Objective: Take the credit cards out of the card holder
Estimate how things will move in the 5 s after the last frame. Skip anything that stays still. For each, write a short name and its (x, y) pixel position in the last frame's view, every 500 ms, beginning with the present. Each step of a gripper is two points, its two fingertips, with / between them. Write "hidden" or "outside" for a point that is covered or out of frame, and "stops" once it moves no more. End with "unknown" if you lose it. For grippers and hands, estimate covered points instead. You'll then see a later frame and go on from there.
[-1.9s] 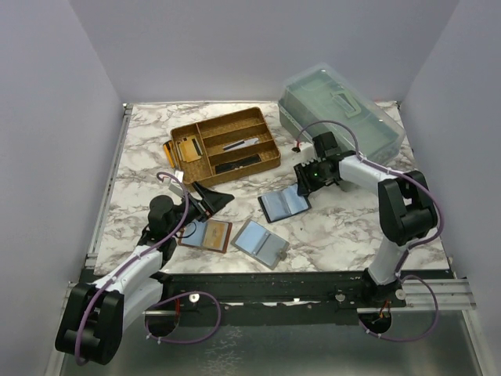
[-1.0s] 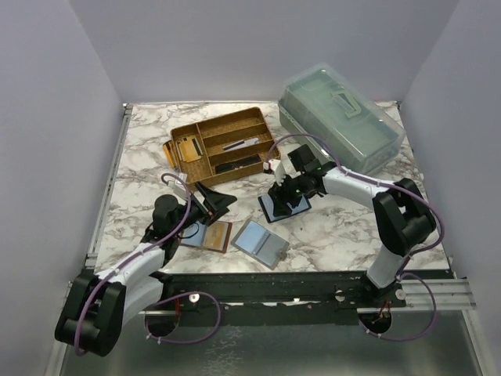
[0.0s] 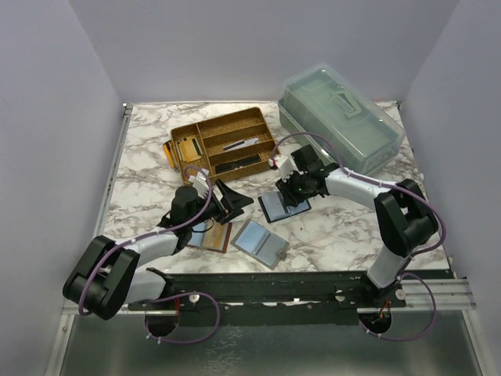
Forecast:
robot's left gripper: (244, 210)/(253, 200) (257, 207)/(266, 199) (251, 209)/(260, 201) (248, 212)/(257, 203) (247, 213)/(256, 204) (255, 208)/(263, 199) (264, 204)/(271, 194) (269, 205)/(276, 194) (273, 201)/(277, 194) (279, 197)/(279, 197) (276, 200)/(276, 200)
robot's right gripper: (286, 203)/(290, 198) (296, 195)/(305, 185) (284, 227)/(283, 205) (279, 224)/(274, 203) (278, 215)/(277, 208) (278, 213)/(278, 208) (279, 214)/(278, 209) (279, 211)/(279, 207) (280, 210)/(279, 207) (283, 212)/(282, 206) (296, 199)/(297, 189)

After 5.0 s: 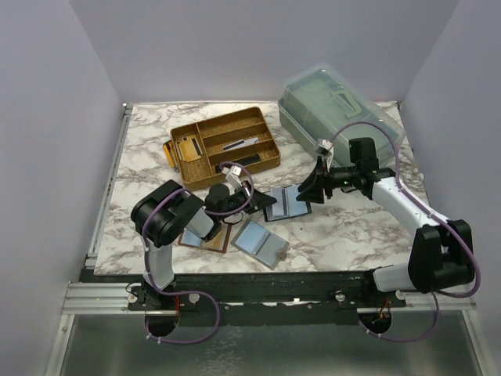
black card holder with blue sleeves: (287, 203) (290, 208) (291, 197) (294, 195) (297, 189) (301, 188) (303, 191) (304, 188) (305, 189) stops
grey credit card with black stripe: (279, 203) (283, 209) (283, 198) (286, 196) (293, 190) (297, 189) (298, 193) (291, 190) (295, 190) (301, 190) (306, 190)
robot's left gripper: (276, 199)/(276, 199) (279, 204)/(279, 204) (279, 197)/(279, 197) (282, 196)/(282, 196) (290, 187)/(290, 187) (293, 187)/(293, 187) (292, 190)/(292, 190) (284, 188)/(284, 188) (290, 186)/(290, 186) (297, 188)/(297, 188) (302, 188)/(302, 188)
robot's right gripper: (296, 198)/(297, 189) (292, 200)/(293, 197) (291, 198)/(294, 196) (292, 199)/(293, 197) (299, 191)/(298, 190) (304, 189)/(304, 189) (307, 193)/(307, 193) (309, 191)/(309, 191) stops

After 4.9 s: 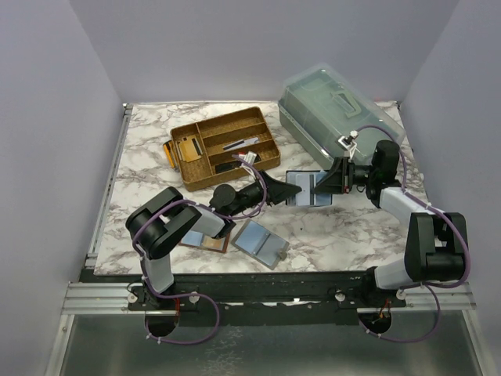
black card holder with blue sleeves: (308, 189) (307, 190) (307, 191) (307, 191) (307, 191) (308, 191) (308, 190) (308, 187) (306, 184) (304, 185) (297, 185)
robot's left gripper: (301, 188)/(301, 188) (302, 187)/(302, 188) (300, 193)/(302, 194) (296, 193)/(296, 193) (293, 192)/(293, 192) (275, 190)/(278, 193) (272, 197)/(280, 198) (280, 195)/(286, 195) (287, 190)/(289, 190) (292, 188)/(292, 188) (283, 189)/(283, 189)

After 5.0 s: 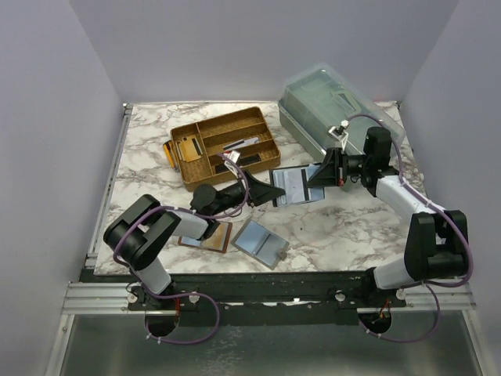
black card holder with blue sleeves: (297, 185) (282, 183) (262, 178) (219, 150) (182, 142) (158, 150) (157, 153) (157, 157) (174, 163) (211, 178) (248, 198)
grey credit card with black stripe: (297, 186) (302, 186) (306, 176) (293, 151) (267, 135) (247, 139) (241, 143) hidden (240, 144) stops
robot's left gripper: (283, 189)/(284, 189) (270, 188)/(270, 188) (248, 184)/(248, 184) (205, 154)/(205, 154) (174, 155)/(176, 154) (157, 166)/(159, 166) (156, 170)/(158, 170) (157, 174)/(159, 174) (169, 177)/(170, 177) (203, 189)/(204, 189) (243, 210)/(244, 210)
robot's right gripper: (306, 184)/(306, 184) (310, 183)/(310, 183) (314, 175)/(314, 175) (312, 147)/(313, 147) (268, 129)/(268, 129) (249, 136)/(250, 135) (242, 135)/(242, 134) (241, 141)/(241, 134) (241, 142)/(243, 134) (269, 171)/(270, 162) (276, 202)/(273, 188)

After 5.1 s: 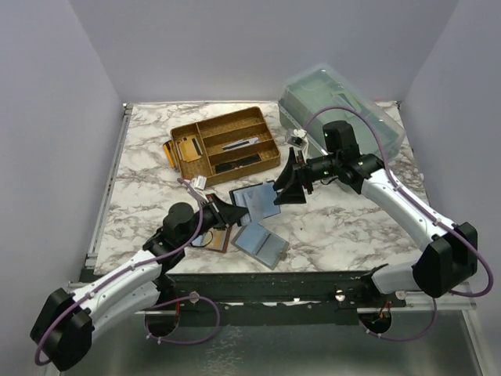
black card holder with blue sleeves: (255, 202) (261, 195) (267, 189) (263, 183) (256, 186) (262, 188) (269, 190) (277, 190) (281, 191) stops
grey credit card with black stripe: hidden hidden hidden hidden (266, 184) (272, 186) (279, 189) (284, 190) stops
robot's left gripper: (245, 208)/(246, 208) (261, 193)/(263, 193) (264, 193)/(266, 193) (258, 190)/(260, 190) (249, 195)/(251, 195) (251, 197)/(252, 197) (245, 199)/(252, 198) (235, 195)/(243, 194) (264, 196)/(272, 196) (272, 193)/(277, 193) (279, 192)/(281, 192)
robot's right gripper: (274, 201)/(273, 187) (269, 189)/(276, 178) (264, 180)/(274, 172) (270, 180)/(273, 176) (272, 186)/(273, 184) (273, 184)/(273, 184) (281, 189)/(281, 189) (288, 189)/(288, 189) stops

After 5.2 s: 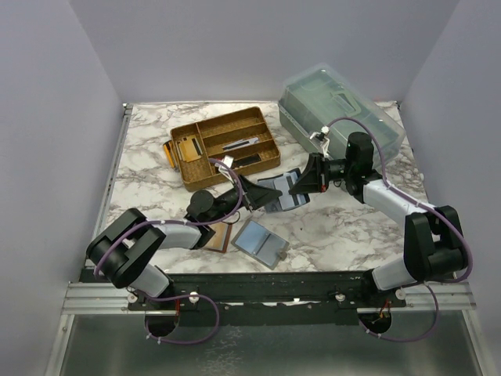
black card holder with blue sleeves: (283, 191) (282, 193) (279, 196) (276, 198) (277, 197) (277, 195) (281, 193) (283, 194) stops
grey credit card with black stripe: (288, 192) (284, 194) (279, 196) (276, 198) (276, 197) (270, 197) (259, 195) (244, 173) (228, 143) (226, 139) (230, 141)
robot's left gripper: (280, 191)/(281, 191) (283, 191)/(283, 191) (272, 194)/(272, 194) (271, 198)/(271, 198) (273, 196)/(273, 196) (265, 195)/(265, 195) (257, 194)/(257, 194) (237, 185)/(237, 185) (227, 132)/(227, 132) (225, 136)/(225, 136) (228, 140)/(228, 140)
robot's right gripper: (289, 191)/(289, 191) (289, 192)/(289, 192) (296, 193)/(292, 187) (295, 188)/(294, 181) (287, 192)/(286, 190) (287, 189)/(287, 189) (289, 187)/(289, 187) (295, 187)/(295, 187) (296, 185)/(295, 185) (297, 189)/(297, 189) (296, 190)/(296, 190)

